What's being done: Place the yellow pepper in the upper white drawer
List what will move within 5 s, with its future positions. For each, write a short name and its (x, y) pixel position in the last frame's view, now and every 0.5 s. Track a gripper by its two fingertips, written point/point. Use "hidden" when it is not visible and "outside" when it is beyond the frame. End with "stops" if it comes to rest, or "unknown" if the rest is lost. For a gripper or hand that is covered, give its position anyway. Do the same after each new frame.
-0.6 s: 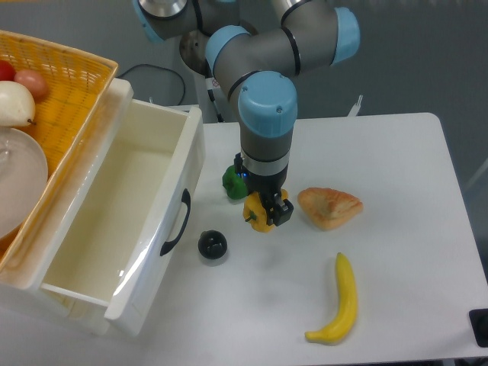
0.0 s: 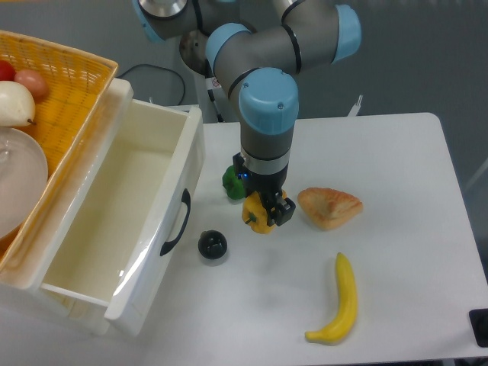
yellow pepper: (263, 210) (258, 212) (254, 213) (229, 205) (191, 176) (161, 169) (147, 171) (141, 189) (135, 212) (133, 217) (133, 217)
gripper: (269, 215)/(259, 204) (268, 219)/(257, 208) (266, 218)/(252, 210) (237, 211)/(219, 205) (198, 180)/(180, 173) (164, 172)/(147, 165) (158, 178)/(138, 169) (165, 183)/(127, 164) (175, 182)/(125, 158) (208, 193)/(163, 167) (264, 197)/(217, 175)

